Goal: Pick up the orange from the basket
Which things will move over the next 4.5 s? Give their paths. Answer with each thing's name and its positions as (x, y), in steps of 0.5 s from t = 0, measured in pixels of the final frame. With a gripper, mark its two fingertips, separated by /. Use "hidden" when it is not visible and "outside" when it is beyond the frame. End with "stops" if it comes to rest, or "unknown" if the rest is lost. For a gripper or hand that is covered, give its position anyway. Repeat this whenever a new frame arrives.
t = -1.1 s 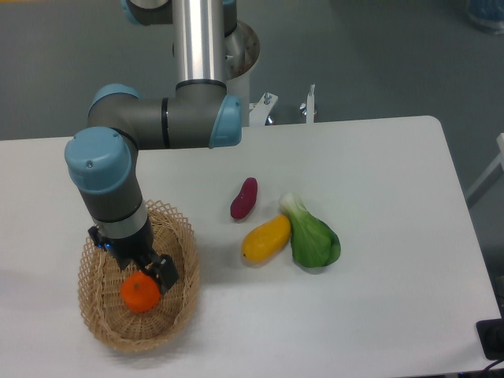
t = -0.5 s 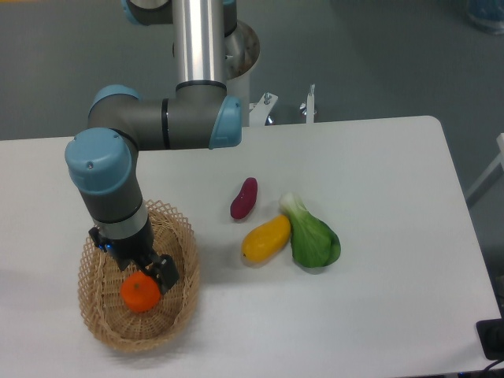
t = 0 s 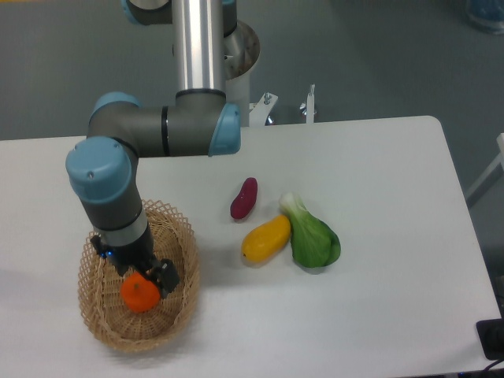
orange: (140, 292) (140, 292) (140, 292) (140, 292) (140, 293) (141, 294) (143, 293) (171, 266) (194, 246) (198, 244)
gripper: (165, 292)/(126, 272) (156, 299)/(119, 279) (154, 300)/(117, 280) (156, 299)/(119, 281) (154, 298)/(125, 284) (152, 301)/(125, 288) (158, 297)/(130, 282) (187, 269)/(160, 251) (211, 250)/(183, 231) (212, 250)/(185, 231)

